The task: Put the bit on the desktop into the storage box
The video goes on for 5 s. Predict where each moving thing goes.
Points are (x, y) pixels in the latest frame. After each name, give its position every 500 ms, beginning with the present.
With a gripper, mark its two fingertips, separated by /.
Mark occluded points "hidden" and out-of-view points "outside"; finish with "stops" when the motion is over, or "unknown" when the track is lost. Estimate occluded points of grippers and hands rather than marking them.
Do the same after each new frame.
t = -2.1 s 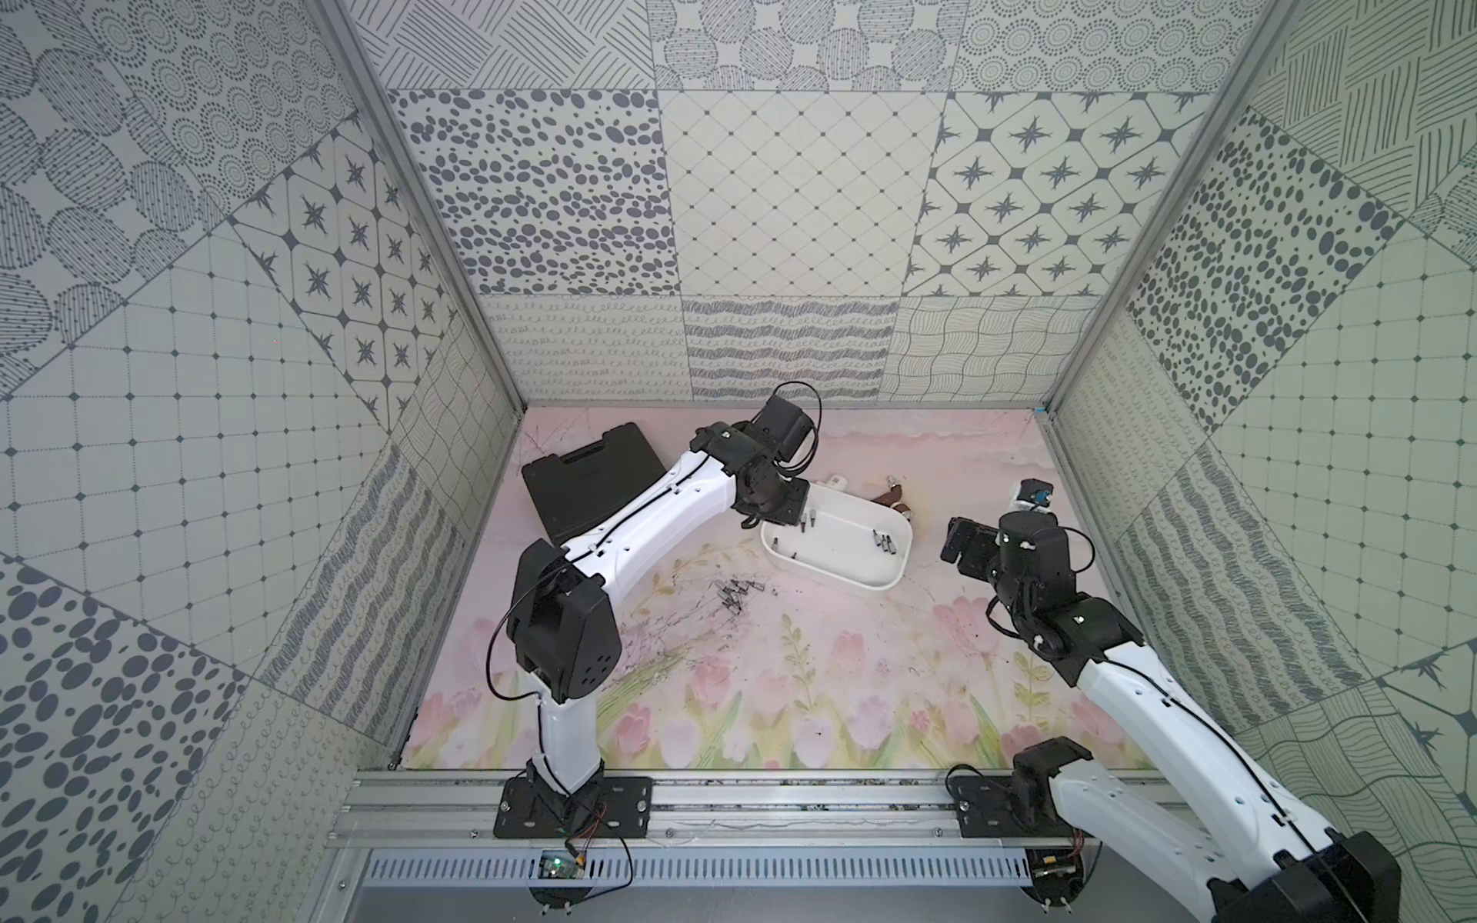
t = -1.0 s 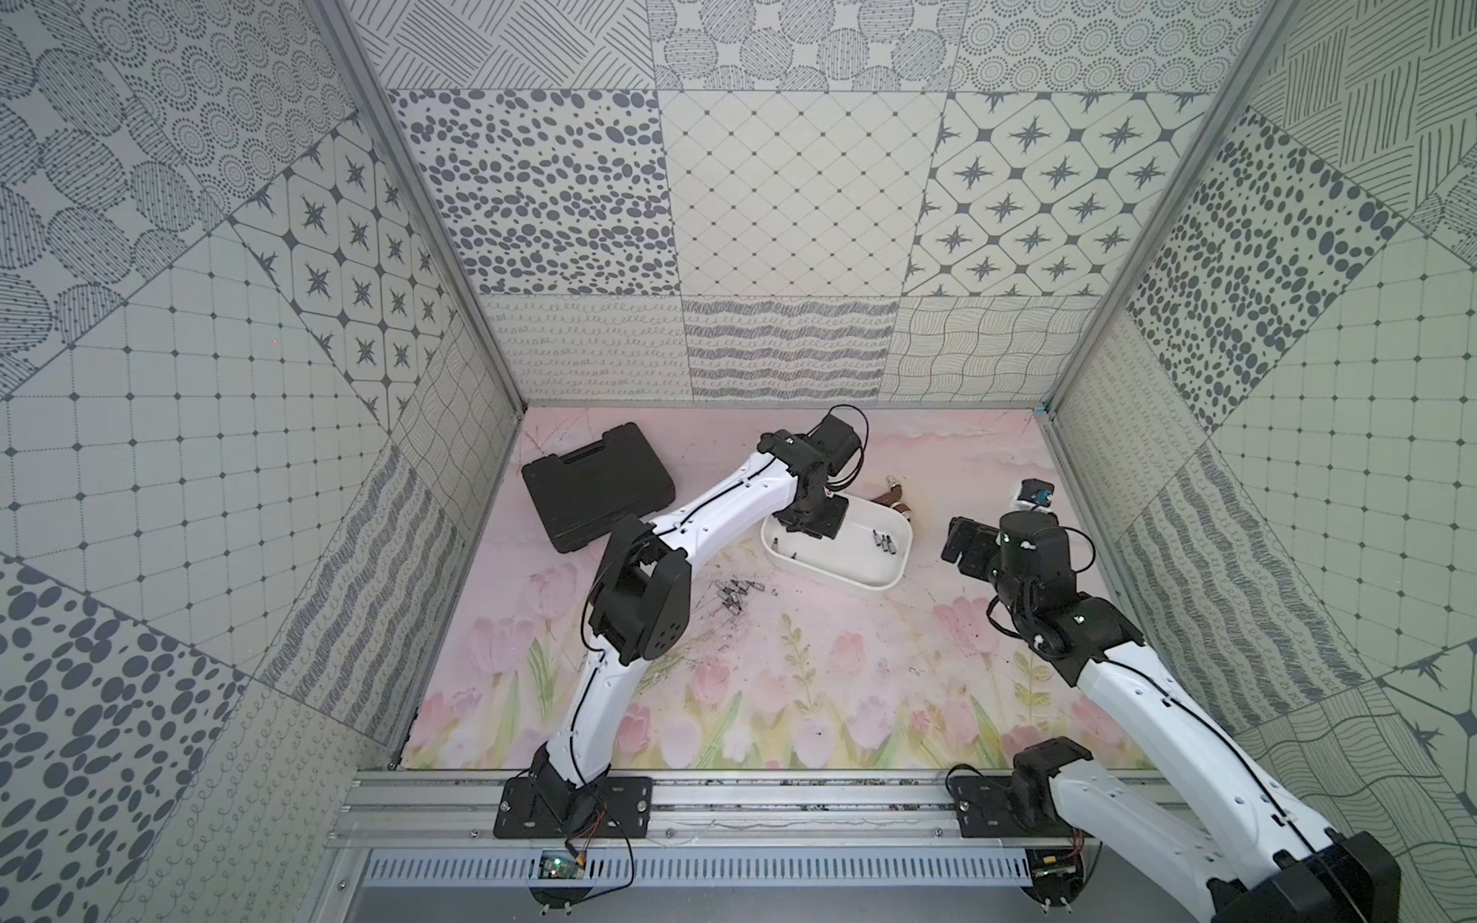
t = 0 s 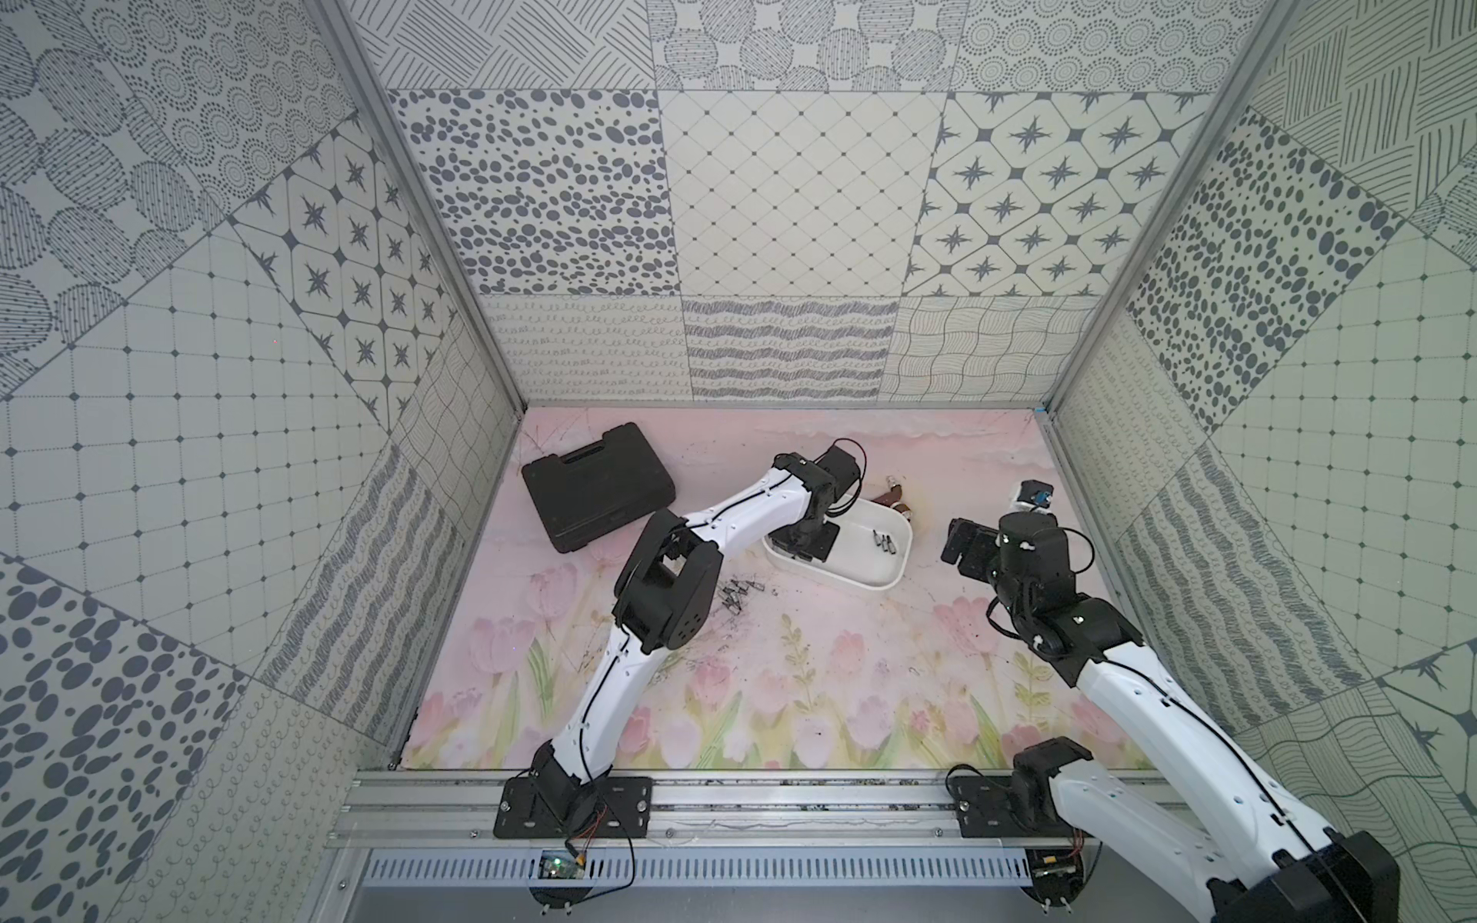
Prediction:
left gripper: (803, 551)/(808, 554) (802, 551)/(809, 554) (801, 551)/(810, 554) (796, 542)/(805, 545) (775, 545)/(785, 547) (738, 549)/(748, 549) (712, 556)/(721, 552) (712, 579)/(721, 575) (728, 602)/(737, 597) stops

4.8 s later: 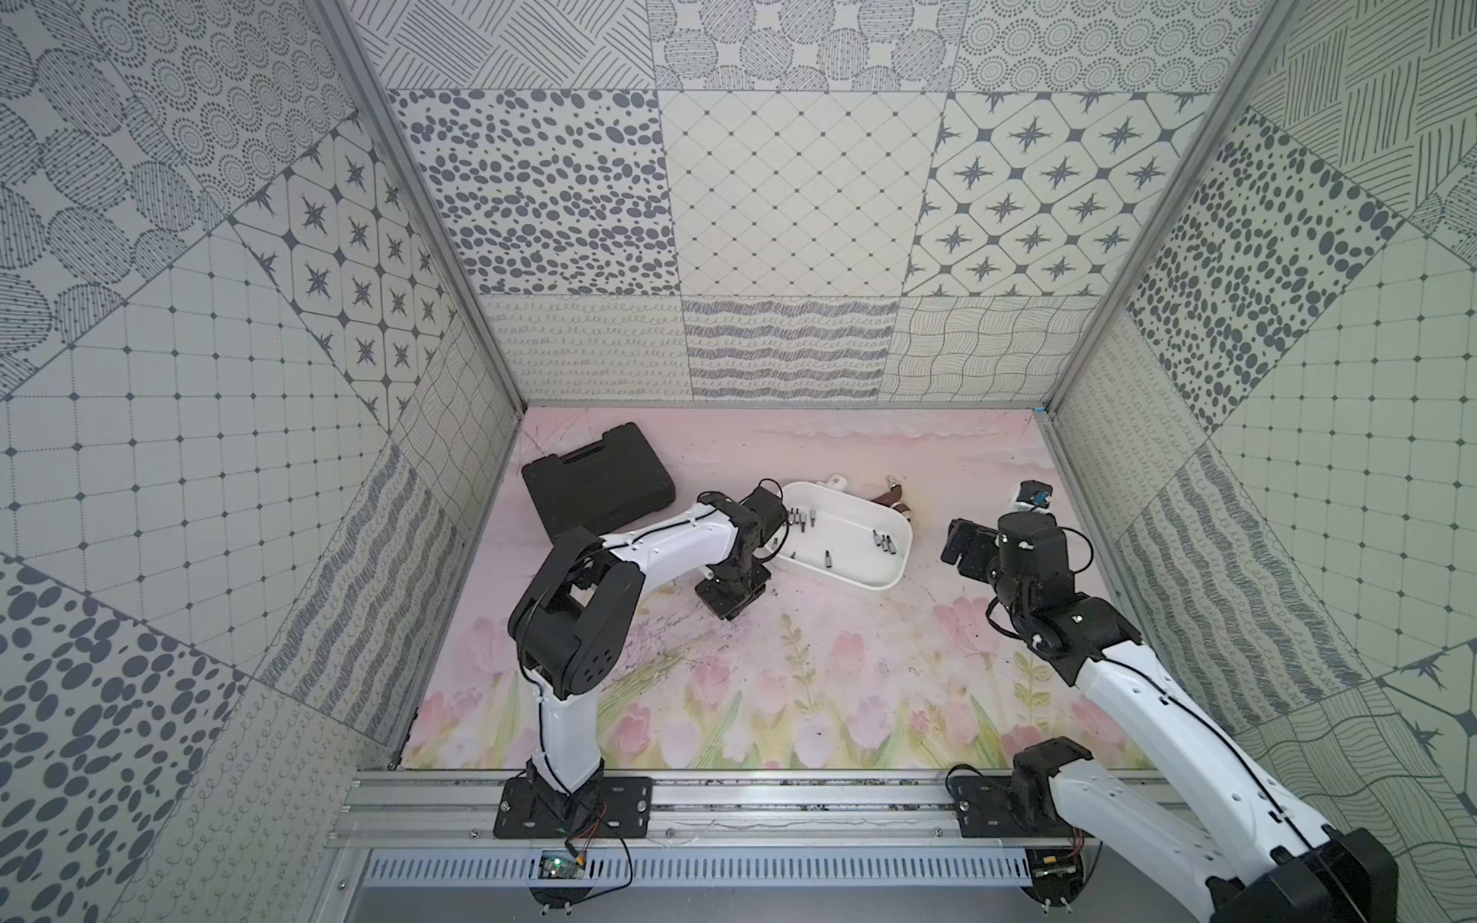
left gripper: (734, 605)/(743, 600) (729, 607)/(738, 602) (732, 607)/(736, 602) (732, 607)/(736, 602) (733, 588)/(737, 584) (752, 563)/(756, 561) (781, 545)/(785, 544) (804, 530)/(809, 530) (797, 537)/(802, 537) (793, 545)/(797, 547) (790, 547)/(798, 549)

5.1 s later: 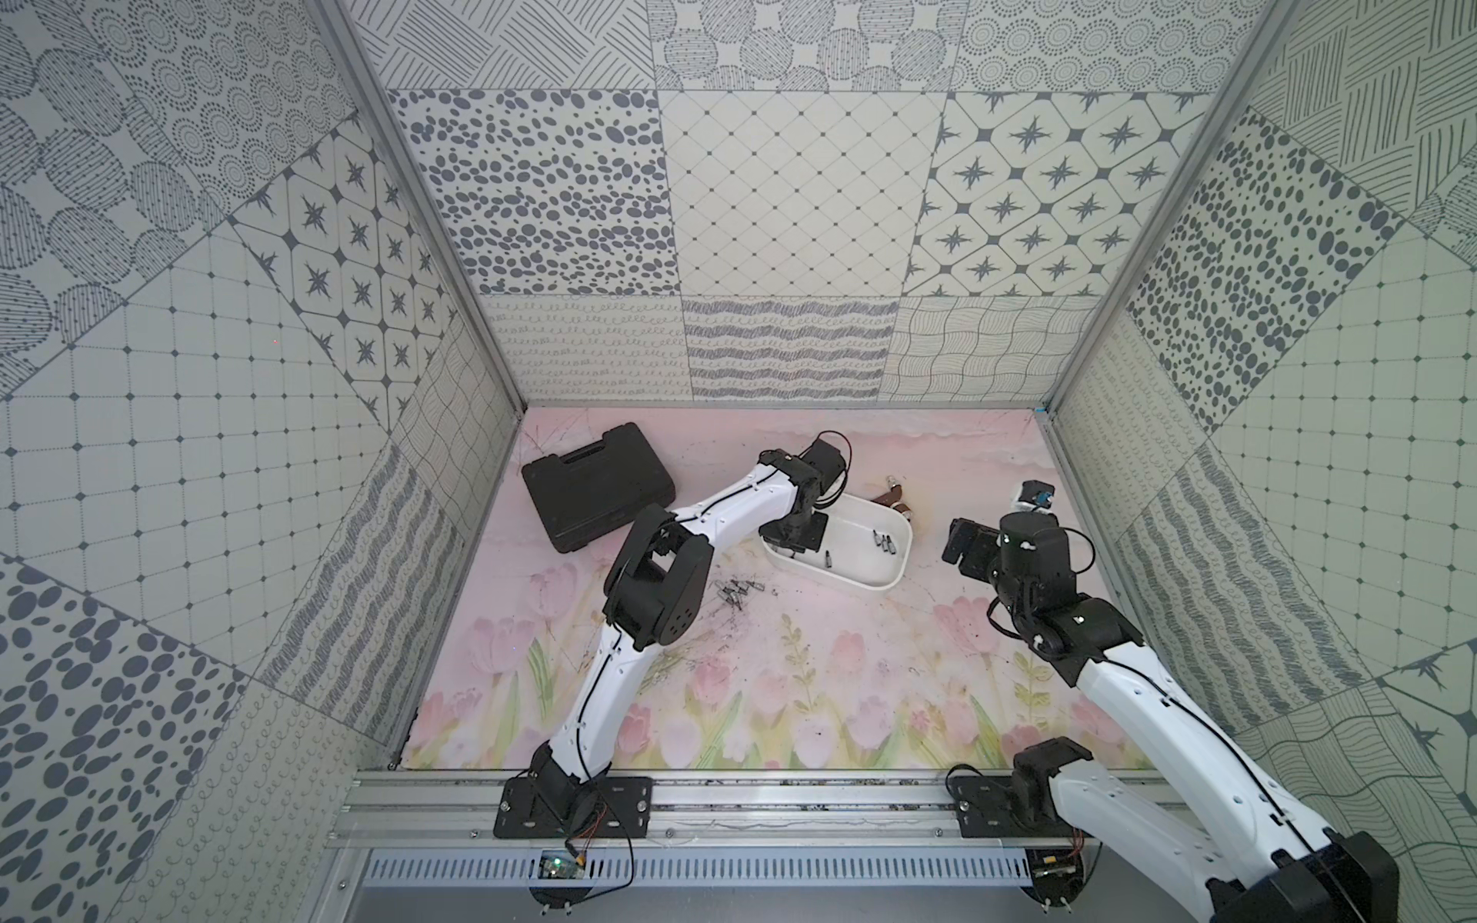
left gripper: (789, 547)/(798, 549) (788, 543)/(797, 546) (787, 540)/(796, 542) (754, 558)/(757, 550) (718, 577)/(715, 558) (689, 592)/(682, 570) (666, 605)/(654, 580) (659, 608)/(648, 585) stops
right gripper: (942, 558)/(949, 535) (939, 560)/(945, 535) (937, 561)/(942, 535) (909, 546)/(910, 525) (882, 531)/(879, 515) (829, 557)/(823, 543) (782, 580)/(773, 569) (763, 585)/(754, 576) stops

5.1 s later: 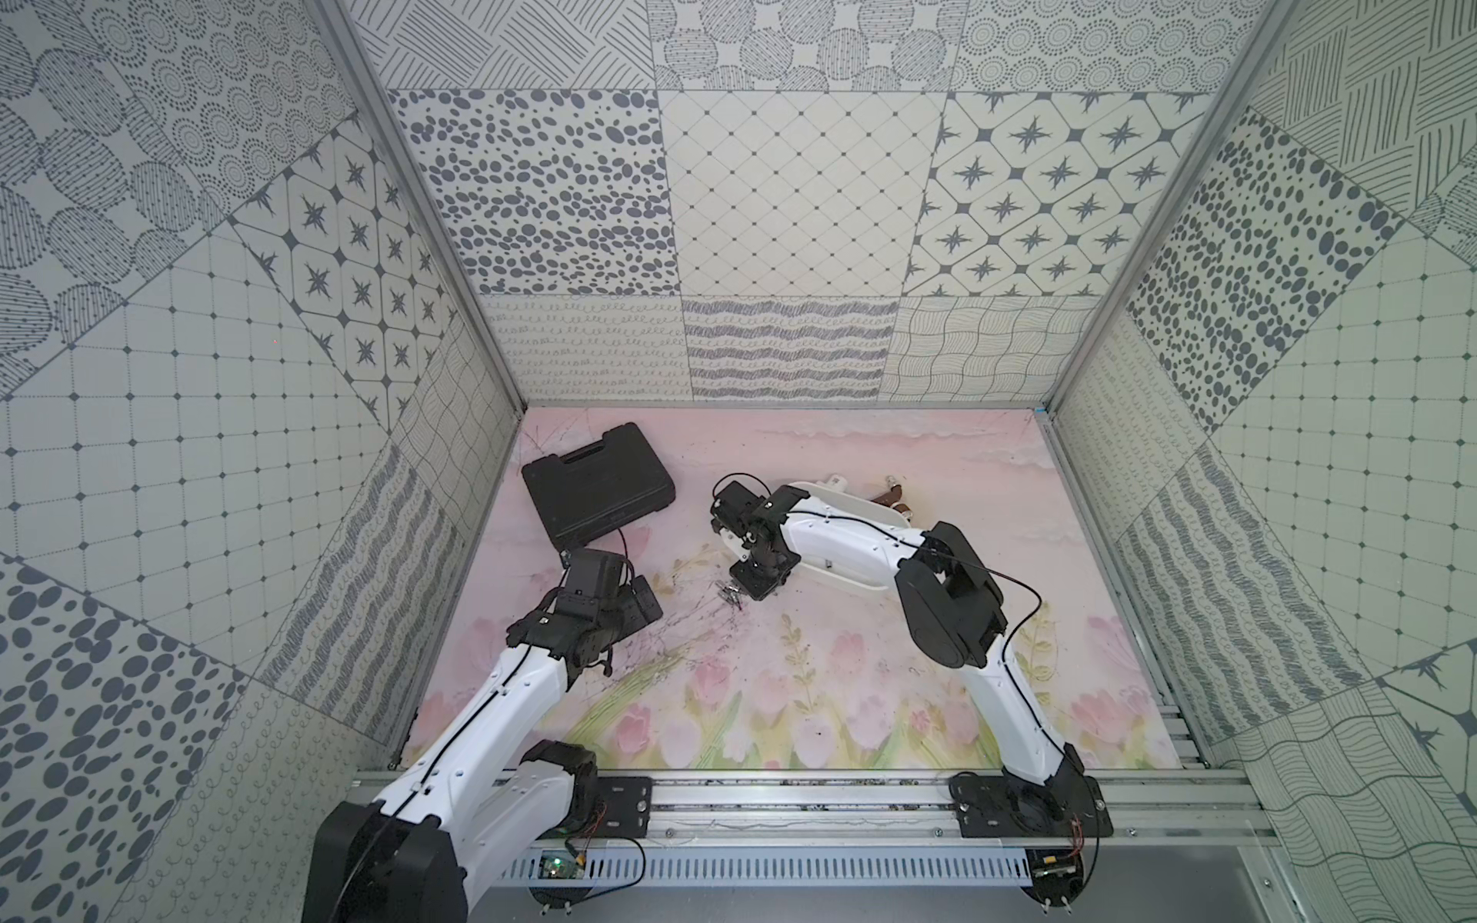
right gripper: (759, 588)/(757, 586) (763, 578)/(760, 575) (788, 545)/(783, 542) (828, 547)/(823, 545) (827, 558)/(821, 553) (828, 558)/(820, 552) (833, 554)/(823, 547) (817, 556)/(810, 547) (787, 564)/(780, 553) (754, 591)/(747, 581) (742, 601)/(733, 592)

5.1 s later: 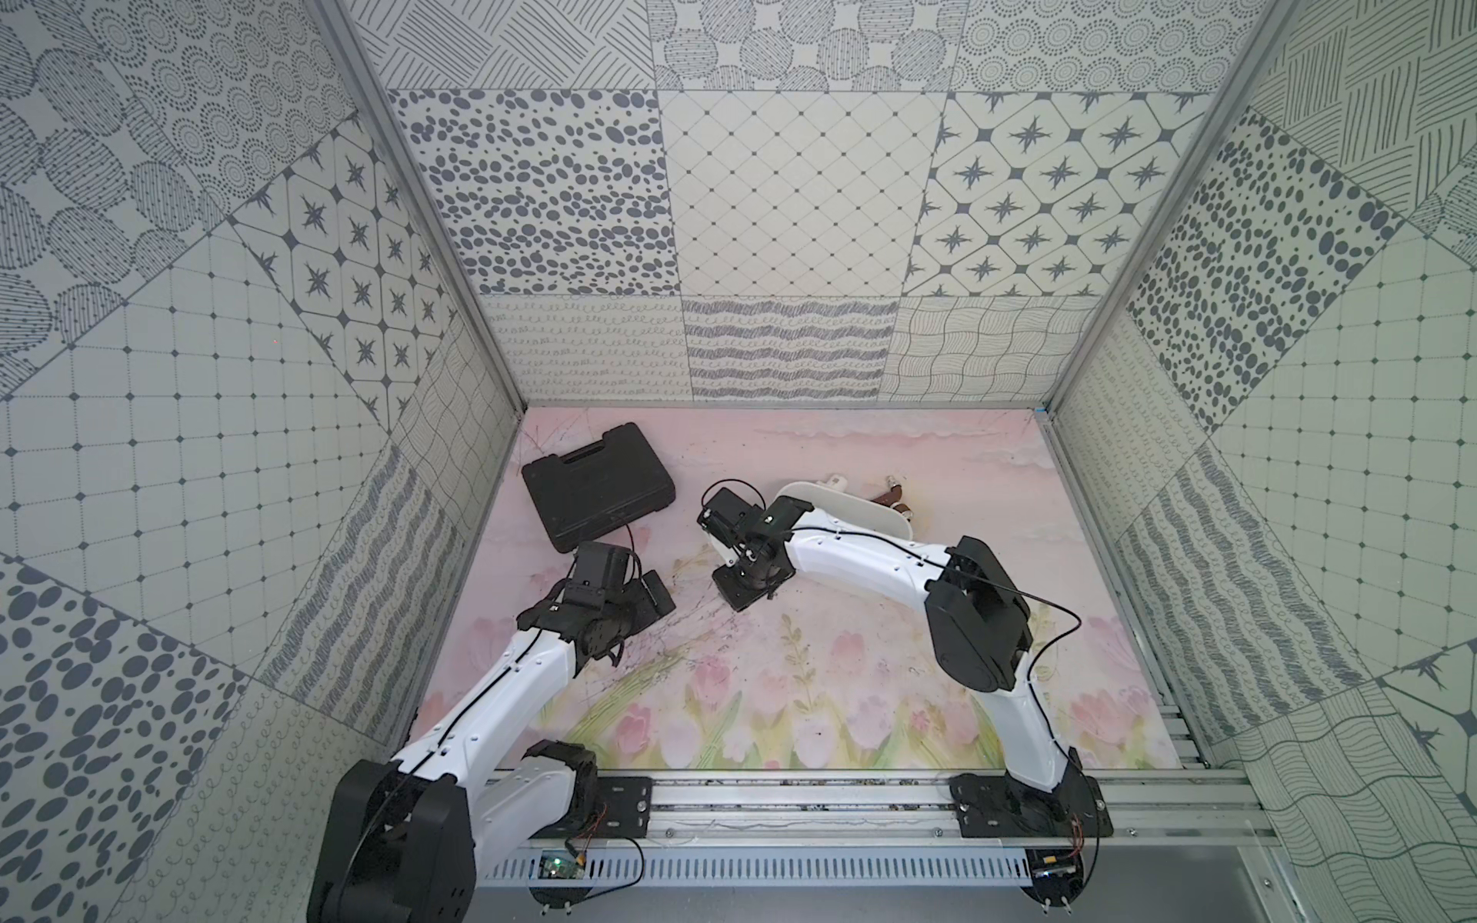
right gripper: (741, 602)/(732, 593) (743, 606)/(734, 597) (742, 606)/(735, 598) (741, 605)/(736, 599) (741, 605)/(736, 600) (746, 594)/(741, 589) (757, 570)/(752, 565) (810, 539)/(806, 534) (841, 555)/(837, 551) stops

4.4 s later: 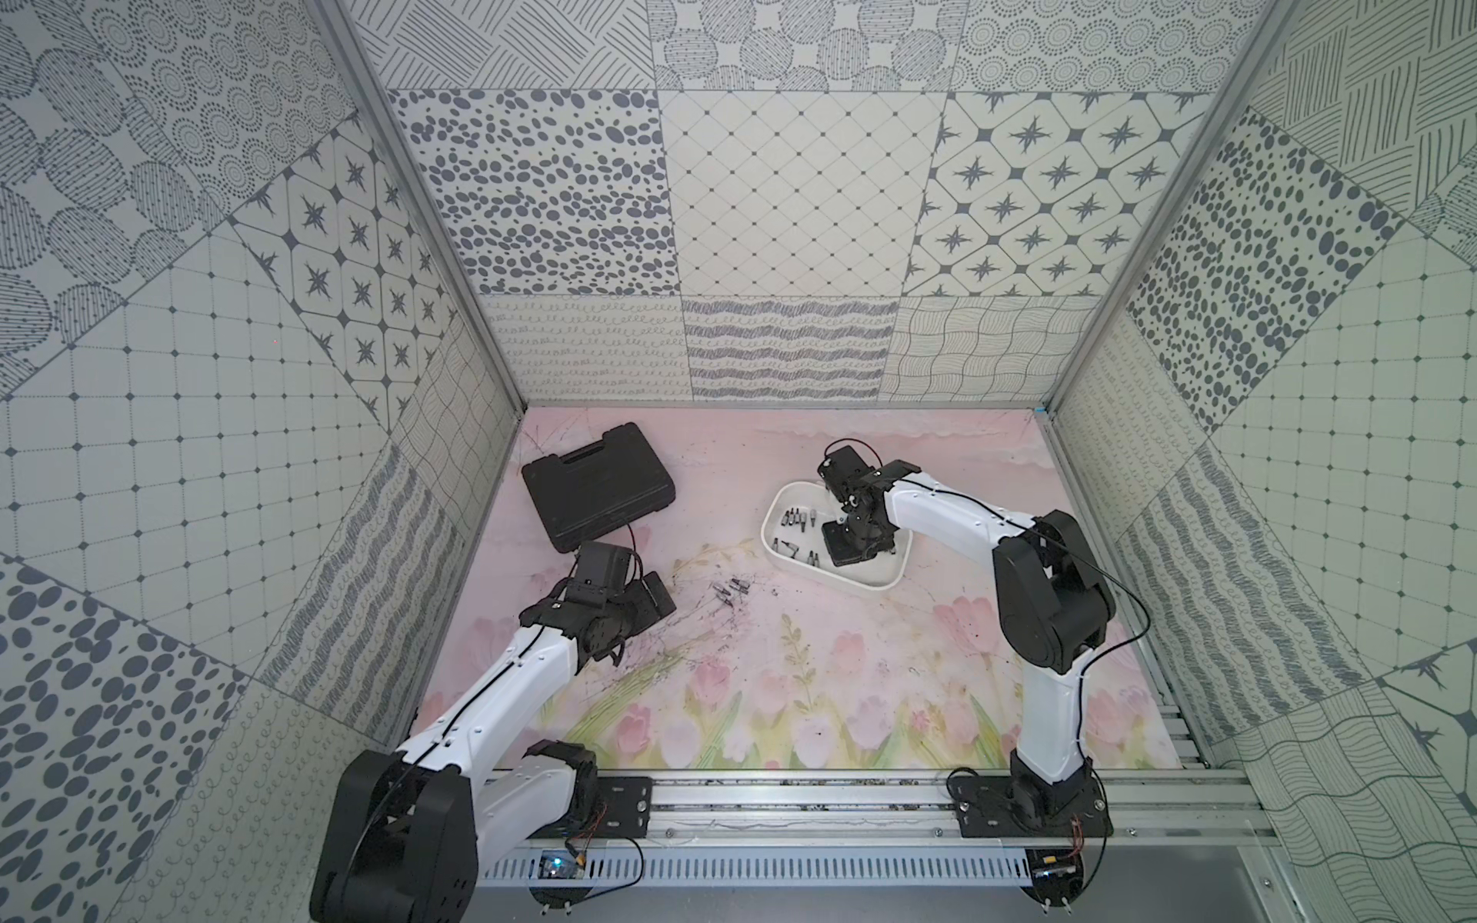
left gripper: (672, 607)/(660, 584) (673, 606)/(661, 583) (674, 605)/(662, 581) (676, 600)/(665, 577) (705, 600)/(699, 579) (731, 600)/(728, 583) (734, 602)/(734, 589) stops
right gripper: (847, 561)/(842, 556) (849, 561)/(841, 556) (852, 561)/(840, 556) (863, 540)/(856, 528) (894, 544)/(891, 525) (917, 546)/(920, 522) (926, 547)/(931, 521) stops

